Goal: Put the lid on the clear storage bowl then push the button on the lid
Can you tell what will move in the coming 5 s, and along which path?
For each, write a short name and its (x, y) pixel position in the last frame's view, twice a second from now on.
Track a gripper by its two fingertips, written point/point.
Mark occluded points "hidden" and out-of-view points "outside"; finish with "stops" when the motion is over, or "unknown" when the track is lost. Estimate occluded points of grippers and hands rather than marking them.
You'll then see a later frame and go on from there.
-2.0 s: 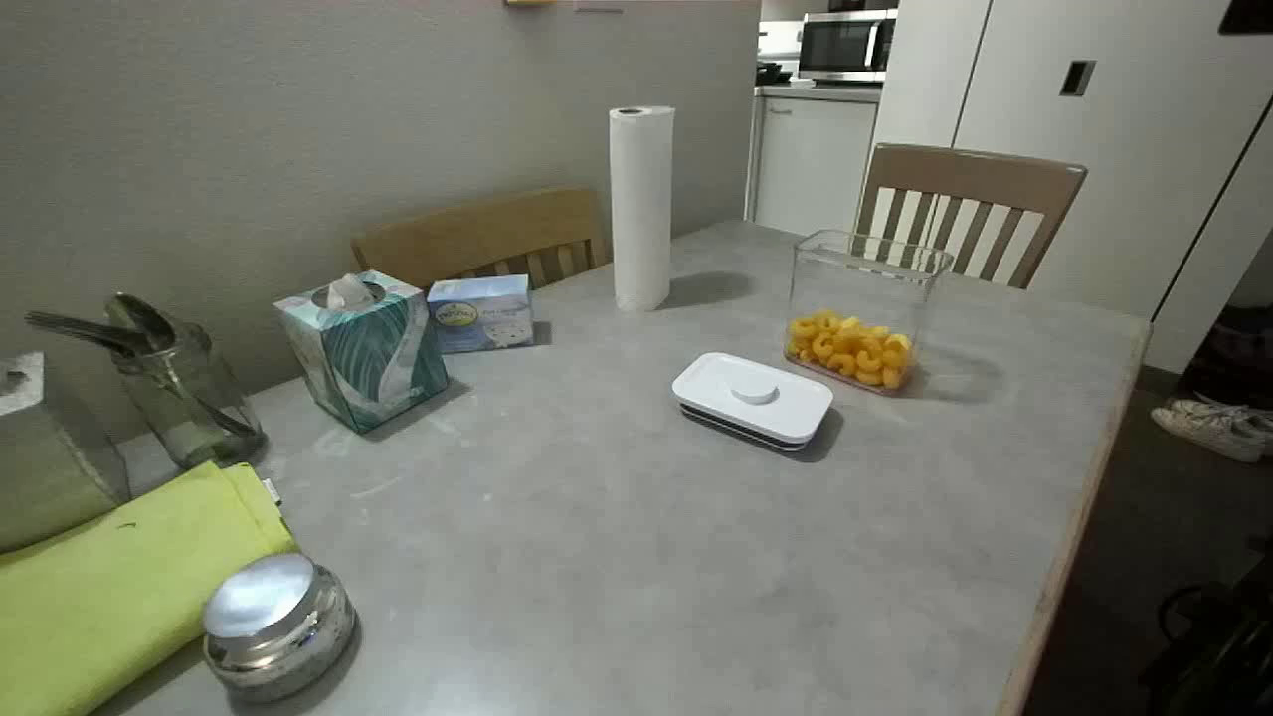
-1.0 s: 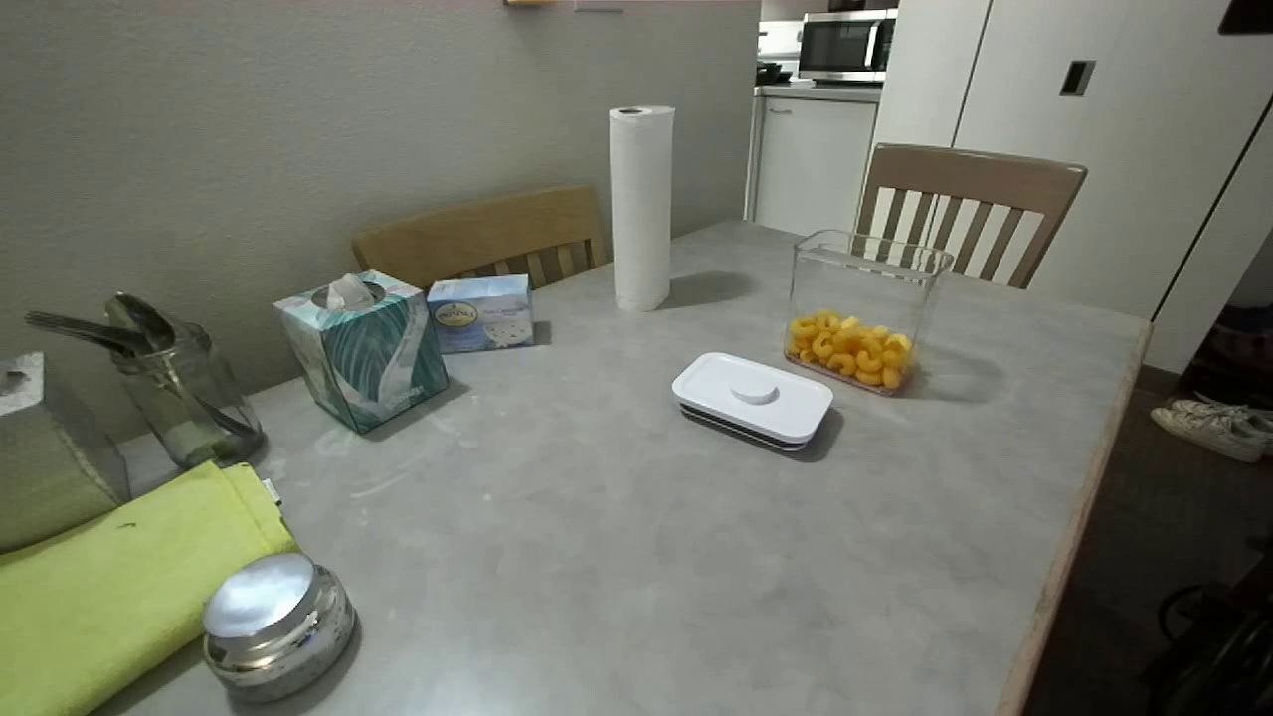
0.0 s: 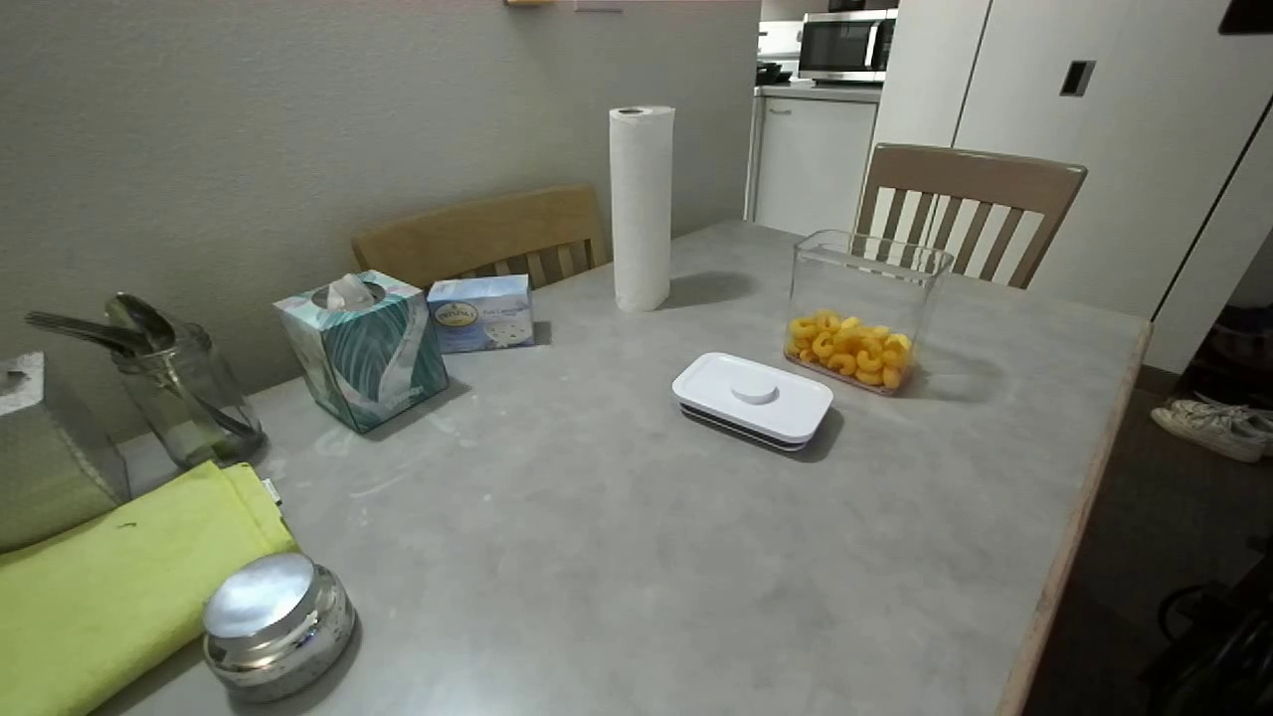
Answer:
gripper: (1245, 29)/(1245, 30) (1226, 20)/(1243, 13) (1134, 45)/(1176, 31) (1092, 56)/(1128, 44) (978, 82)/(993, 73) (813, 147)/(808, 153) (794, 159)/(788, 165) (772, 246)/(755, 260) (756, 311)/(737, 329) (756, 317)/(739, 336) (770, 374)/(743, 397)

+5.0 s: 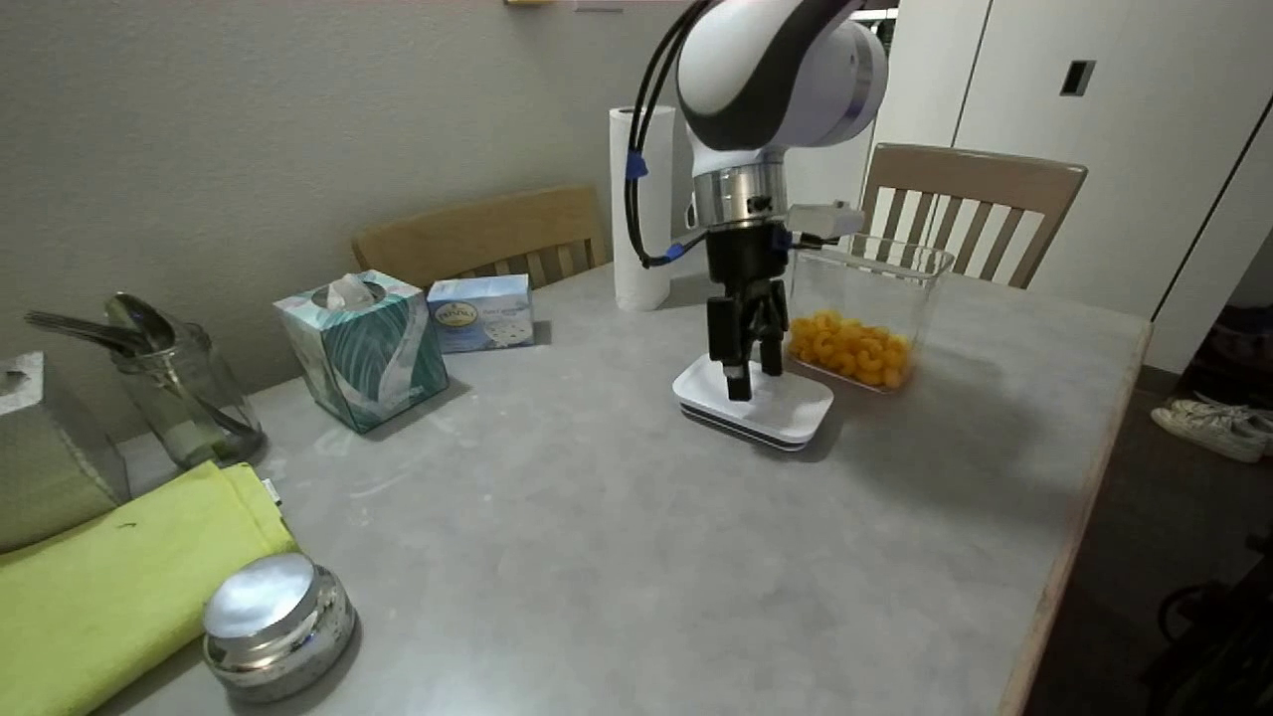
white lid with push button: (752, 400) (754, 398) (757, 396) (755, 395) (752, 394) (744, 392) (737, 384) (730, 377) (736, 335) (801, 253) (905, 231)
gripper: (770, 374)/(743, 397) (768, 369)/(737, 395) (758, 365)/(730, 390) (750, 370)/(729, 397) (741, 369)/(727, 391) (733, 370)/(723, 387) (735, 365)/(718, 381) (721, 365)/(703, 380) (718, 314)/(697, 326) (782, 219)/(756, 228) (910, 207)/(883, 214)

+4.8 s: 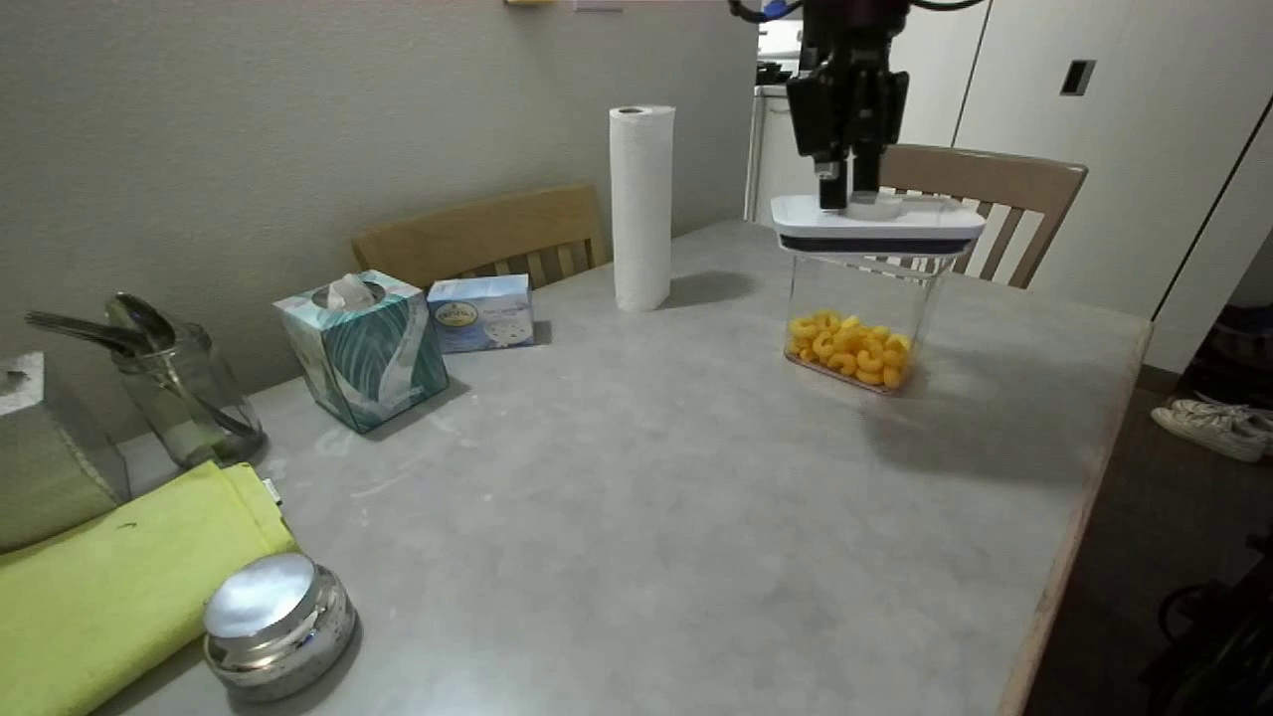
white lid with push button: (875, 225) (950, 242) (931, 227) (910, 214) (889, 204) (865, 203) (860, 212) (867, 226) (874, 234) (882, 239) (888, 244)
gripper: (860, 200)/(833, 208) (948, 216)/(919, 223) (948, 206)/(915, 204) (920, 191)/(887, 182) (906, 191)/(876, 181) (876, 190)/(848, 179) (874, 200)/(846, 188) (880, 214)/(851, 202) (886, 219)/(857, 208) (897, 223)/(867, 212) (895, 233)/(865, 223)

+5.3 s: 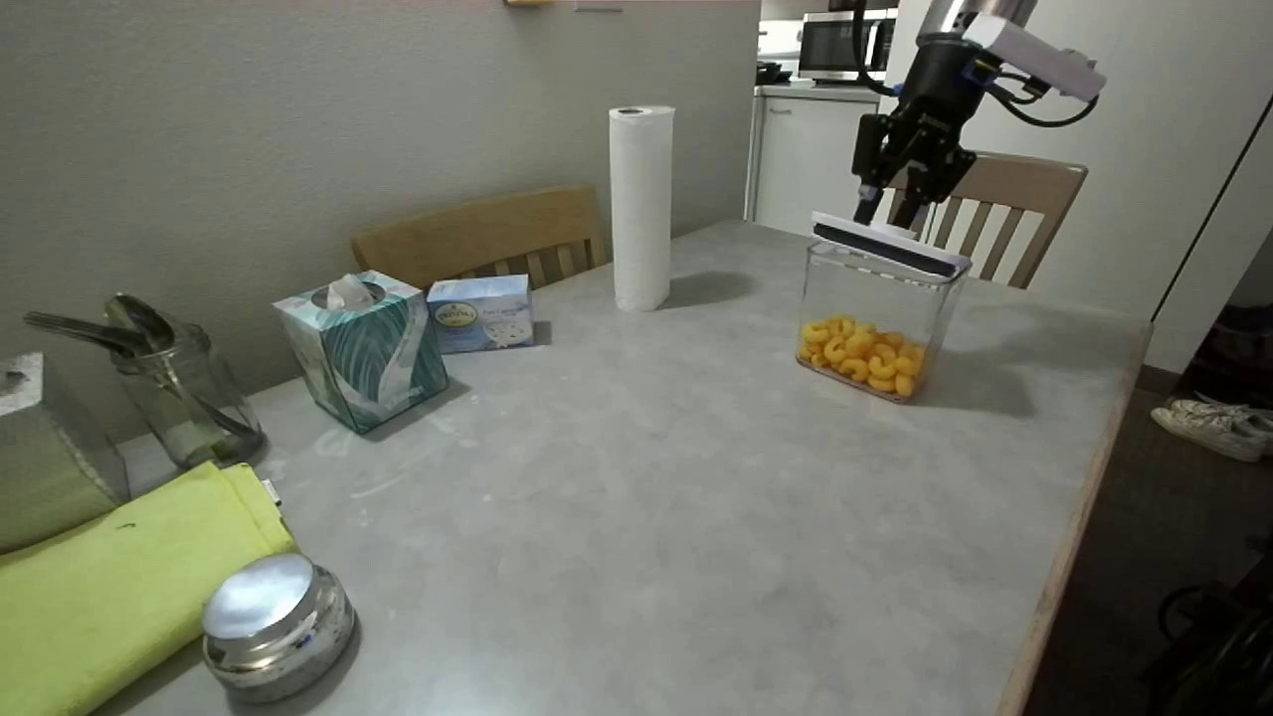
gripper: (897, 234)/(866, 225) (915, 236)/(882, 232) (918, 235)/(885, 232) (924, 234)/(880, 231) (930, 228)/(872, 223) (905, 232)/(879, 230) (892, 231)/(891, 231) (919, 232)/(918, 232) (932, 232)/(931, 232) (920, 246)/(919, 246) (888, 255)/(888, 255)

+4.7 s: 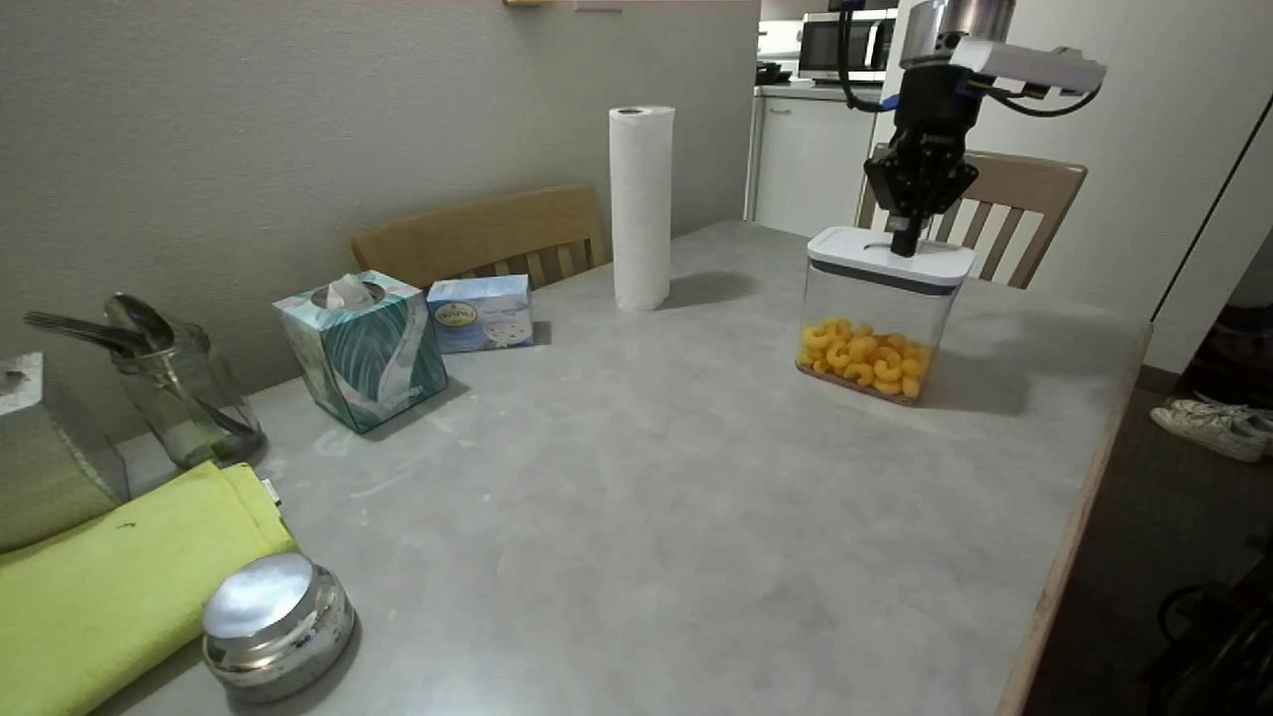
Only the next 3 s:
gripper: (904, 253)/(903, 253) (889, 254)/(888, 254) (915, 235)/(915, 235) (916, 212)/(915, 212) (921, 206)/(910, 206) (941, 205)/(900, 207) (943, 211)/(896, 214)

